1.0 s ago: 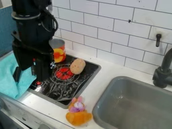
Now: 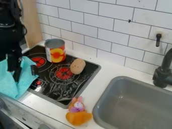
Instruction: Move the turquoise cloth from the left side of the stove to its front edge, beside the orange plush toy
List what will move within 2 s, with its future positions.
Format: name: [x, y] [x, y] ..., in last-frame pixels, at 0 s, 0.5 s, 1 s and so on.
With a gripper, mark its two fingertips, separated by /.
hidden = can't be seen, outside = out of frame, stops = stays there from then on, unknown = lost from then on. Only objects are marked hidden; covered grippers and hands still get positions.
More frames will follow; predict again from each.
turquoise cloth: [14, 75] [14, 75] [14, 75] [19, 78] [34, 87]
black robot gripper: [0, 61]/[12, 72] [0, 62]/[6, 69] [0, 73]/[3, 80] [4, 82]/[12, 89] [16, 91]/[28, 98]

